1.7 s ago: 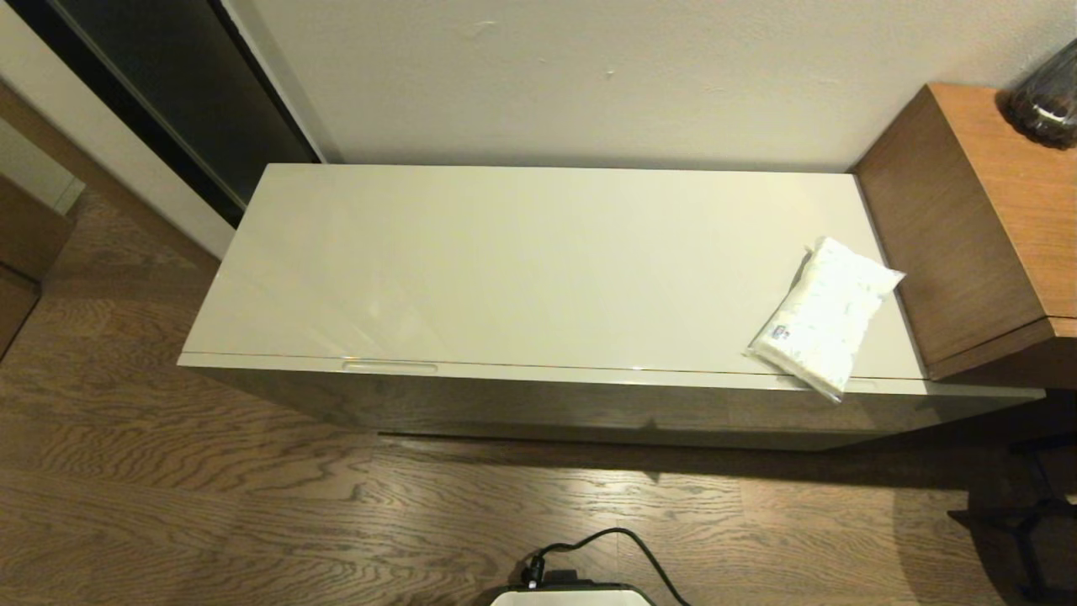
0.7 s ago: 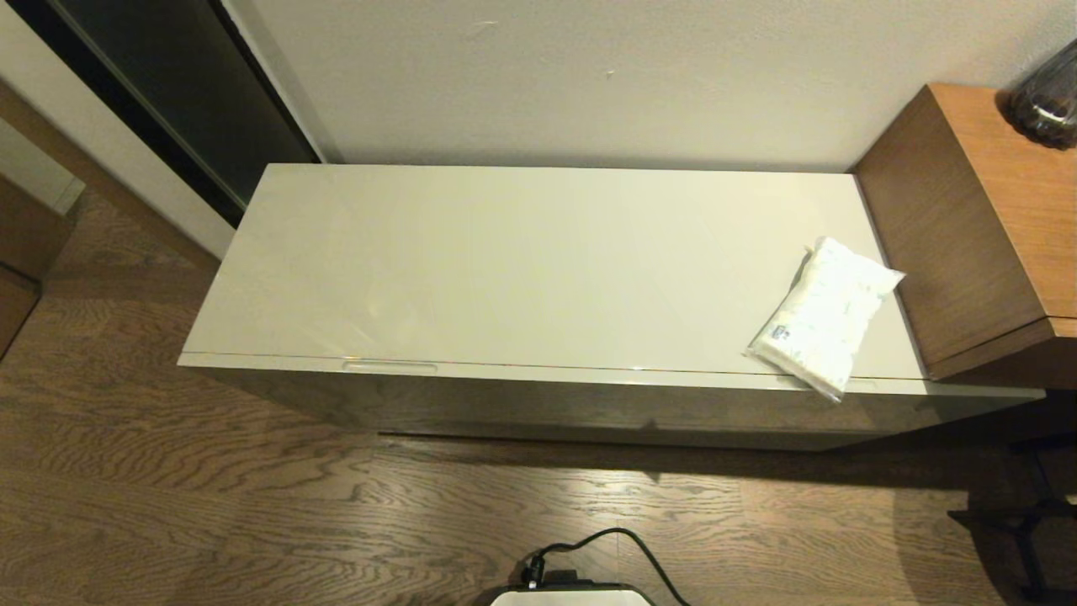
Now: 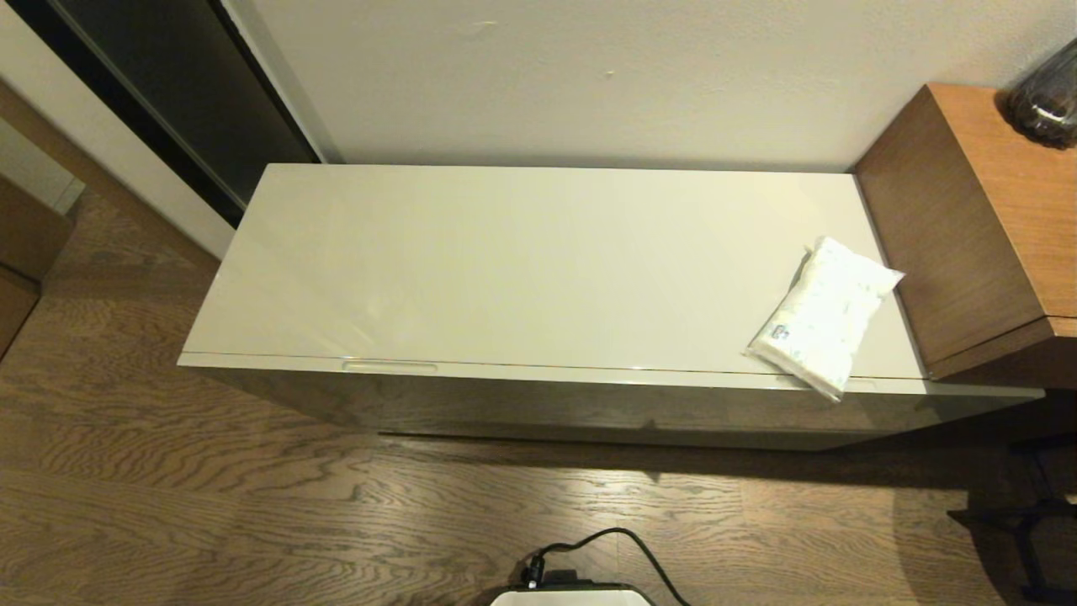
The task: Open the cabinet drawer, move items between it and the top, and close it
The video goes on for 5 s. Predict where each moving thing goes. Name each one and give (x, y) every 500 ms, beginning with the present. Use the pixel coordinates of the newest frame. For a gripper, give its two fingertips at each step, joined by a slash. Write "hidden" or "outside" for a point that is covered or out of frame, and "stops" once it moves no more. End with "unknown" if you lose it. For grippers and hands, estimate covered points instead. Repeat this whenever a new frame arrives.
robot's right gripper: outside outside (991, 421)/(994, 422) (885, 403)/(887, 404) (871, 415)/(873, 416) (853, 406)/(856, 407) (845, 382)/(847, 383) (831, 378)/(833, 379) (827, 390)/(829, 391) (826, 412)/(828, 414) (838, 464)/(840, 465)

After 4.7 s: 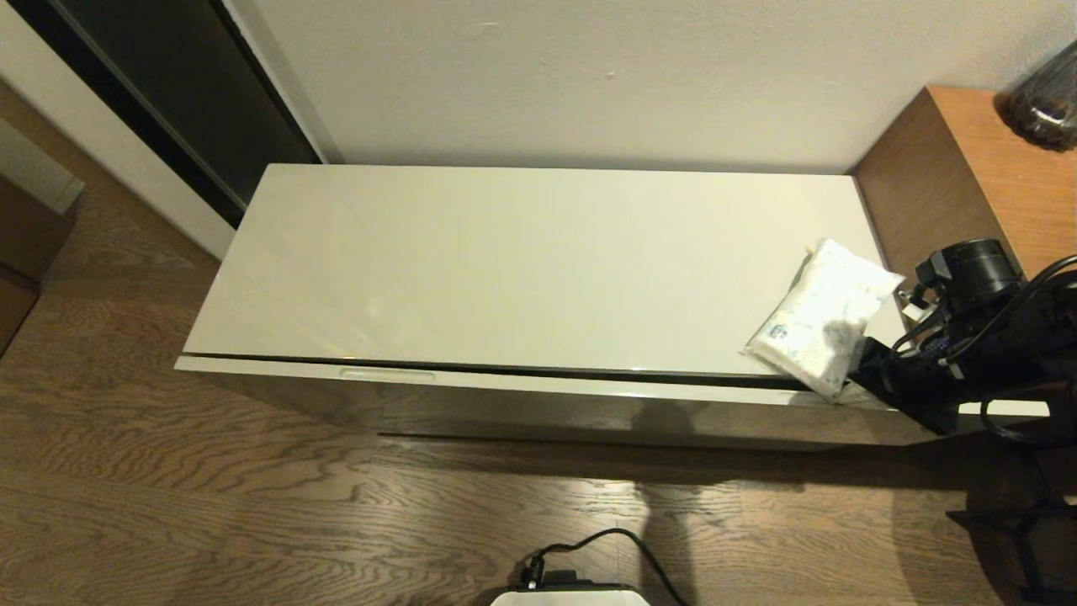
white cabinet drawer: (606, 411) (605, 431) (603, 451) (602, 467) stops
white tissue packet: (825, 315) (826, 315) (827, 316) (828, 316) (828, 316) (828, 316) (828, 316) (823, 316) (820, 318) (830, 322) (856, 346)
robot's right gripper: (827, 424)/(830, 425) (849, 490)/(852, 491) (894, 504)/(897, 505) (901, 441)/(903, 442) (861, 331)/(866, 335) (805, 300)/(847, 336) (791, 307)/(850, 352) (760, 318)/(827, 362) (754, 332)/(809, 366) (771, 336)/(805, 357) (804, 374)/(844, 397)

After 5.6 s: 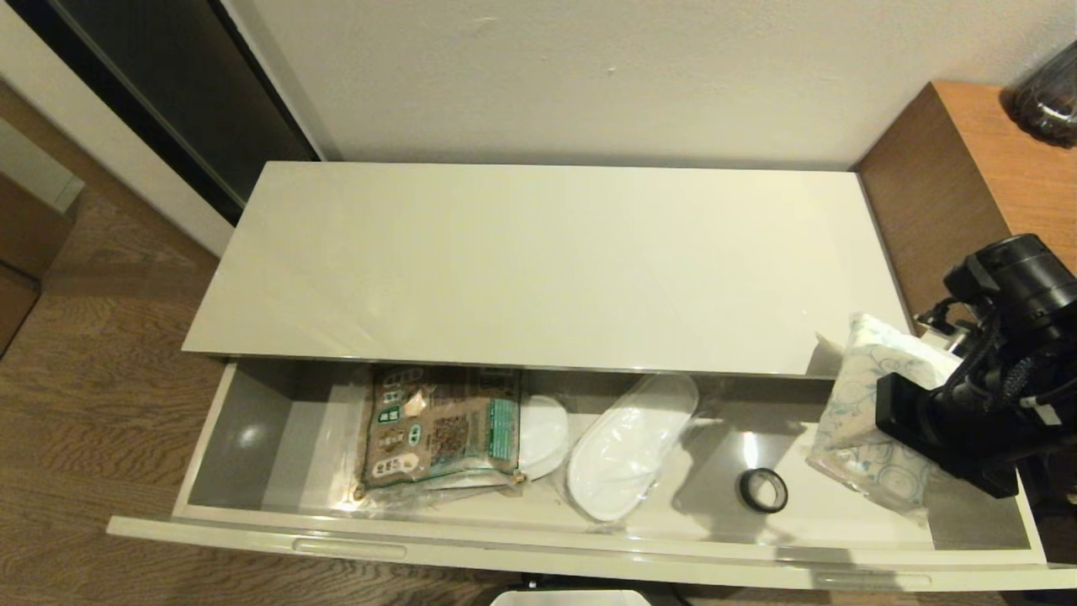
white tissue packet: (883, 412) (851, 432) (822, 437) (799, 454) (782, 451) (771, 442) (775, 438) (798, 416) (834, 417) (849, 445) (829, 451)
robot's right gripper: (828, 448)/(872, 473) (801, 470)/(843, 493) (764, 466)/(802, 489) (752, 485)/(790, 508) (745, 464)/(781, 489) (732, 438)/(764, 463) (733, 439)/(766, 463) (747, 410)/(782, 435) (787, 417)/(827, 446) (808, 455)/(852, 487) (788, 466)/(828, 495)

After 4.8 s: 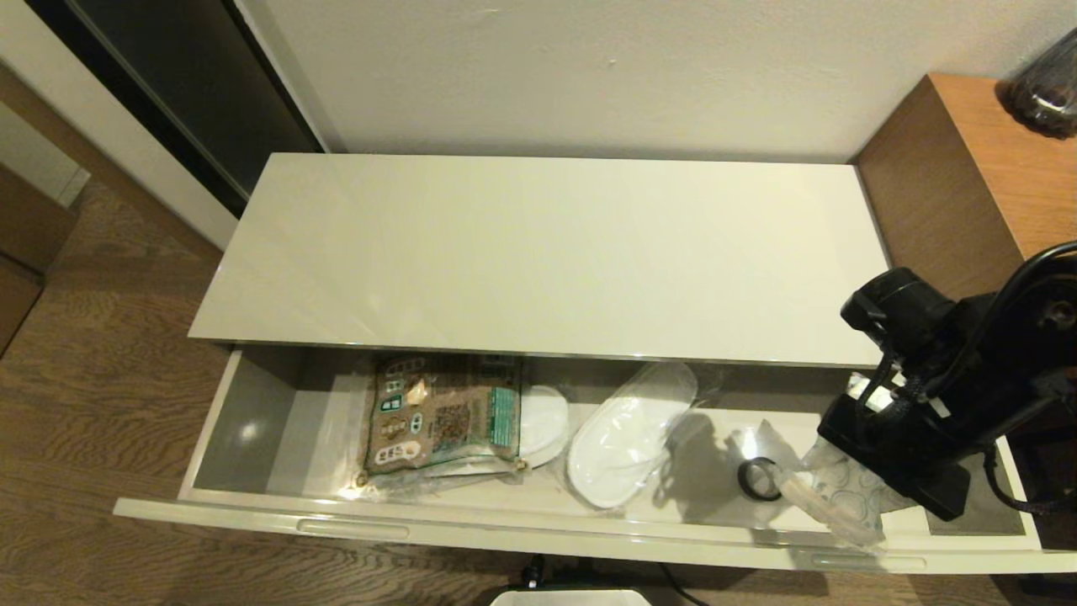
white tissue packet: (848, 458) (801, 441) (780, 421) (747, 428) (724, 446) stops
robot's right gripper: (802, 467)/(845, 497) (758, 439)/(792, 465) (735, 403)/(765, 426) (728, 406)/(769, 435) (719, 401)/(779, 443) (722, 401)/(794, 450) (735, 406)/(821, 459) (788, 471)/(830, 490) (818, 565)/(820, 566) (831, 598)/(833, 598) (814, 576)/(816, 576)

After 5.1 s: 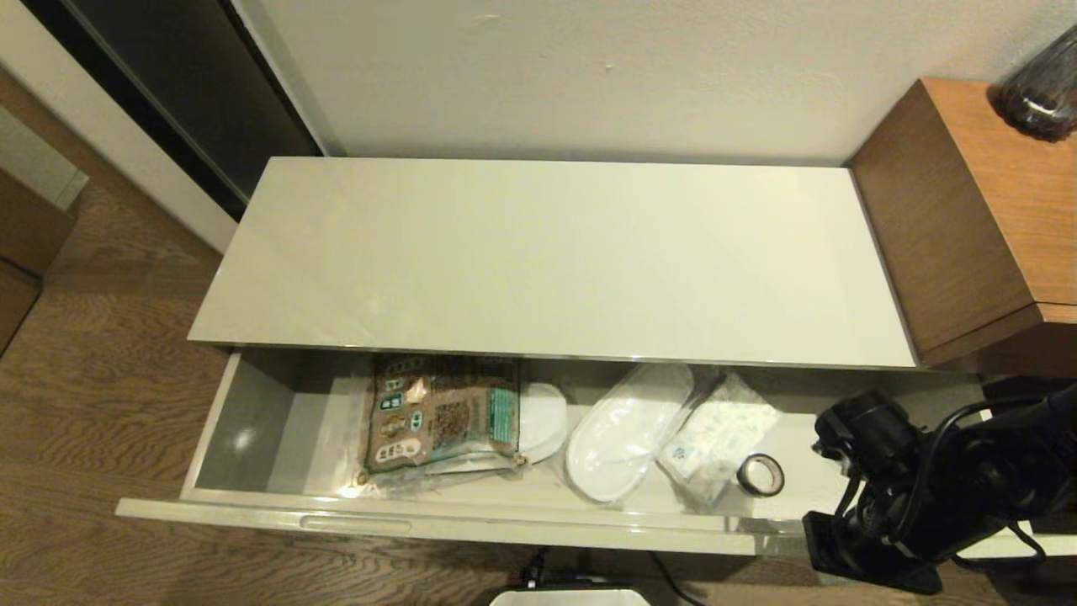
white cabinet drawer: (602, 453) (605, 412) (606, 402) stops
robot's right gripper: (805, 558)/(807, 558) (784, 462)/(786, 462) (791, 368)/(794, 369) (844, 354)/(847, 355) outside outside outside outside outside outside outside

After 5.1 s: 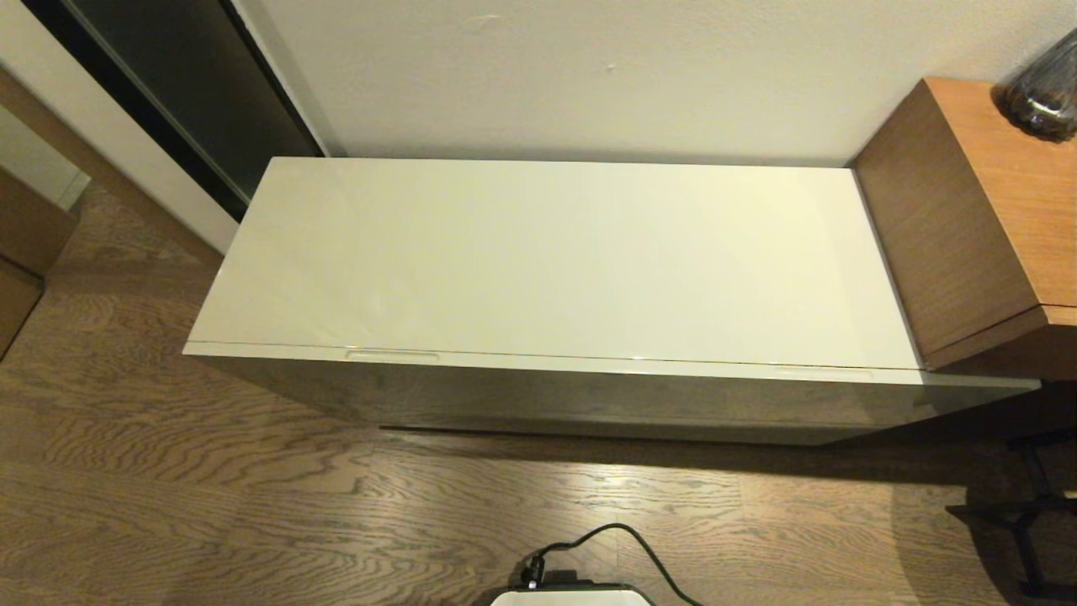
robot's right gripper: outside outside outside outside outside outside outside outside (948, 375)/(950, 376) (853, 343)/(855, 345) (823, 360)/(825, 361)

